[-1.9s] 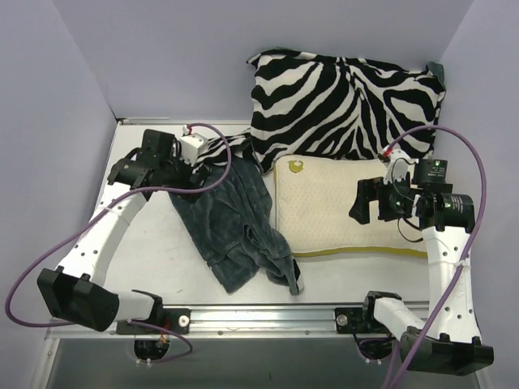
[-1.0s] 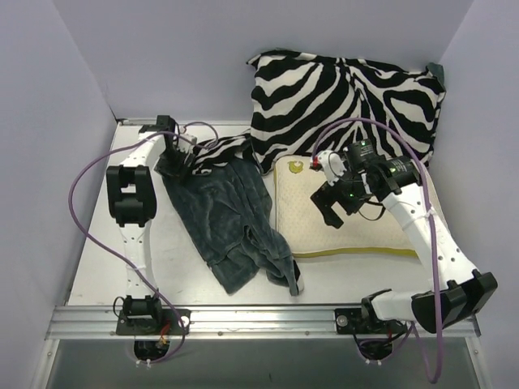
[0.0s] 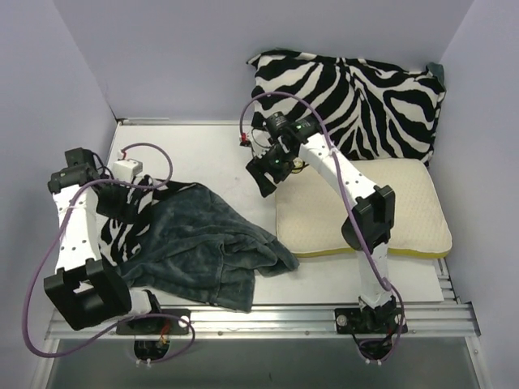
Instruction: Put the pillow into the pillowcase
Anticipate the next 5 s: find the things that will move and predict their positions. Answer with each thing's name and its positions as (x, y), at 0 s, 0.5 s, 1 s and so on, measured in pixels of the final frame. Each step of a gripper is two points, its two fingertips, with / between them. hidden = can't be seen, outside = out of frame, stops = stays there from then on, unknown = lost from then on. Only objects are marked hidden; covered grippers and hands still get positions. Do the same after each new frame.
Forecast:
grey and zebra-print pillowcase: (189, 242) (187, 242) (187, 242) (185, 238) (184, 241) (187, 220) (189, 203) (188, 208) (189, 208) (190, 214) (191, 218)
robot's left gripper: (117, 214)/(139, 222) (166, 190)/(183, 197) (190, 182)/(199, 190) (153, 174)/(153, 174) (147, 187)/(147, 187) (136, 183)/(136, 183) (115, 139)/(127, 143) (117, 186)/(137, 190) (122, 230)/(126, 230) (71, 191)/(99, 194) (134, 186)/(157, 196)
robot's right gripper: (263, 195)/(273, 184) (250, 219)/(260, 211) (262, 226)/(273, 218) (253, 220)/(267, 212) (241, 222)/(252, 214) (246, 240)/(246, 240) (251, 149)/(267, 138) (258, 210)/(270, 197) (253, 236)/(262, 227) (248, 242)/(264, 229) (315, 194)/(326, 174)

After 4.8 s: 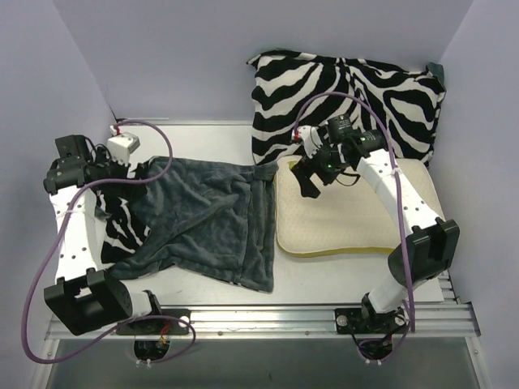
cream pillow with yellow edge: (360, 207) (358, 210) (359, 210) (361, 210) (366, 217) (373, 223) (375, 226) (375, 226) (375, 226) (369, 229) (345, 242)
robot's left gripper: (121, 180)/(146, 192) (143, 193)/(165, 201) (149, 203)/(171, 211) (200, 214)/(217, 225) (229, 215)/(246, 226) (234, 217)/(248, 227) (239, 220)/(247, 225) (238, 208)/(242, 211) (238, 218)/(250, 225) (240, 219)/(240, 219) (229, 211)/(229, 211)
robot's right gripper: (302, 194)/(318, 175) (309, 213)/(309, 192) (303, 215)/(303, 212) (325, 189)/(326, 188) (323, 206)/(323, 206) (332, 208)/(332, 208) (333, 210)/(333, 210) (332, 210)/(332, 210) (331, 210)/(332, 210) (330, 211)/(331, 211) (291, 239)/(291, 238)

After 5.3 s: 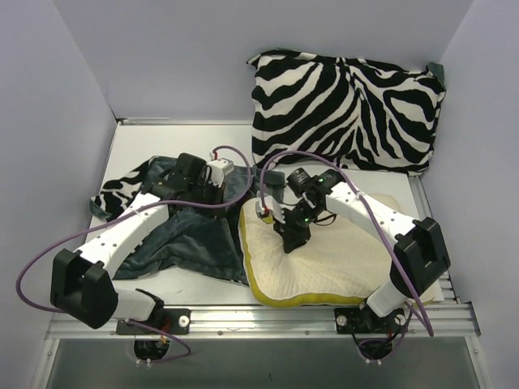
cream pillow with yellow edge: (332, 251) (324, 252) (313, 232) (313, 223) (313, 217) (312, 220) (312, 232) (312, 238) stops
grey and zebra-print pillowcase: (188, 218) (183, 218) (178, 216) (180, 213) (183, 210) (184, 215) (185, 227) (185, 233) (186, 233) (186, 233) (187, 228)
robot's left gripper: (226, 215)/(226, 215) (227, 221)/(227, 221) (226, 233)/(226, 233) (222, 240)/(222, 241) (234, 222)/(234, 222) (243, 216)/(243, 216) (213, 181)/(225, 194) (226, 184)/(234, 189) (237, 176)/(242, 179) (243, 183)/(243, 183) (263, 175)/(269, 178)
robot's right gripper: (285, 252)/(285, 252) (272, 250)/(272, 250) (260, 220)/(260, 219) (260, 205)/(260, 204) (254, 192)/(254, 192) (247, 206)/(248, 206) (250, 222)/(250, 222) (254, 226)/(254, 226) stops

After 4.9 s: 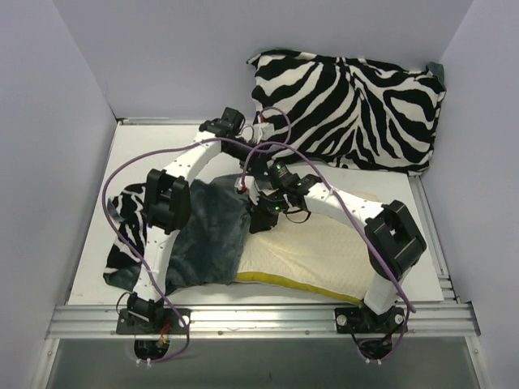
cream pillow with yellow edge: (309, 241) (303, 221) (303, 221) (305, 216) (306, 208) (304, 204) (302, 207) (302, 207) (298, 209) (289, 217) (290, 216)
grey and zebra-print pillowcase: (187, 232) (187, 204) (187, 203) (186, 202) (186, 197) (186, 194) (184, 194) (184, 194) (183, 198) (179, 206) (179, 210)
robot's left gripper: (267, 177)/(271, 179) (180, 131)/(197, 135) (174, 201)/(189, 221) (162, 259)/(170, 282) (145, 250)/(145, 250) (167, 207)/(167, 226) (237, 243)/(230, 264) (252, 227)/(248, 244) (255, 236)/(255, 236) (255, 280)/(255, 280) (219, 213)/(228, 238)
robot's right gripper: (251, 231)/(251, 230) (252, 193)/(265, 176) (254, 259)/(261, 233) (259, 232)/(260, 231) (268, 224)/(268, 223) (263, 219)/(264, 219) (258, 216)/(259, 215) (259, 216)/(260, 216) (260, 217)/(261, 216) (245, 244)/(246, 243) (254, 238)/(254, 238)

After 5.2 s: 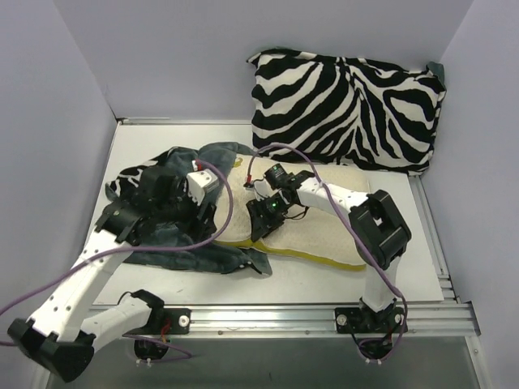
cream pillow with yellow edge: (295, 212) (293, 212) (290, 212) (290, 212) (291, 212) (292, 211) (292, 216) (285, 229) (274, 247) stops
grey and zebra-print pillowcase: (181, 210) (181, 210) (181, 210) (190, 213) (193, 214) (195, 212) (192, 218) (189, 217) (185, 208) stops
robot's left gripper: (201, 214)/(217, 230) (197, 222)/(212, 228) (213, 223)/(213, 223) (247, 212)/(248, 212) (220, 169)/(233, 178) (215, 149)/(232, 157) (218, 133)/(234, 143) (250, 152)/(250, 152) (270, 153)/(270, 153) (252, 154)/(262, 156) (253, 155)/(255, 174)
robot's right gripper: (253, 241)/(259, 238) (242, 218)/(248, 218) (228, 219)/(229, 220) (225, 214)/(227, 216) (257, 190)/(270, 189) (263, 174)/(280, 171) (265, 177)/(268, 176) (261, 193)/(261, 193) (262, 199)/(270, 194) (274, 172)/(287, 173) (260, 151)/(274, 148)

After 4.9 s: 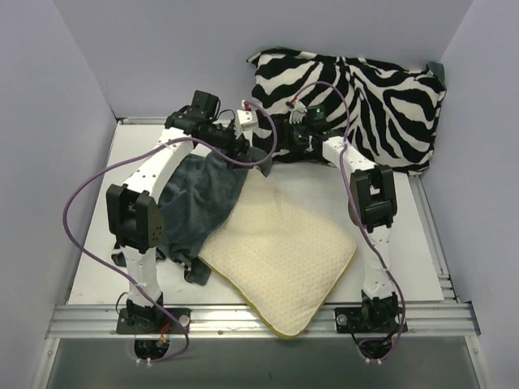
cream pillow with yellow edge: (275, 247) (275, 247) (277, 250) (275, 248) (219, 235) (221, 227) (212, 229) (211, 233) (247, 238) (255, 240) (255, 239)
grey and zebra-print pillowcase: (184, 207) (184, 207) (186, 207) (186, 207) (217, 155) (224, 150) (220, 149) (214, 155) (175, 194) (167, 204) (170, 202)
robot's left gripper: (250, 151)/(254, 168) (261, 172)/(256, 193) (285, 186)/(274, 205) (267, 193)/(267, 193) (246, 180)/(246, 180) (259, 185)/(259, 185) (237, 158)/(254, 174) (191, 192)/(195, 199) (209, 235)/(214, 252) (201, 166)/(217, 175) (222, 175)/(222, 175)
robot's right gripper: (262, 148)/(276, 146) (249, 157)/(255, 154) (263, 168)/(263, 168) (278, 171)/(278, 171) (296, 179)/(296, 179) (288, 208)/(288, 208) (280, 211)/(292, 215) (253, 236)/(255, 236) (280, 191)/(281, 191) (270, 194)/(285, 189) (276, 197)/(276, 197)

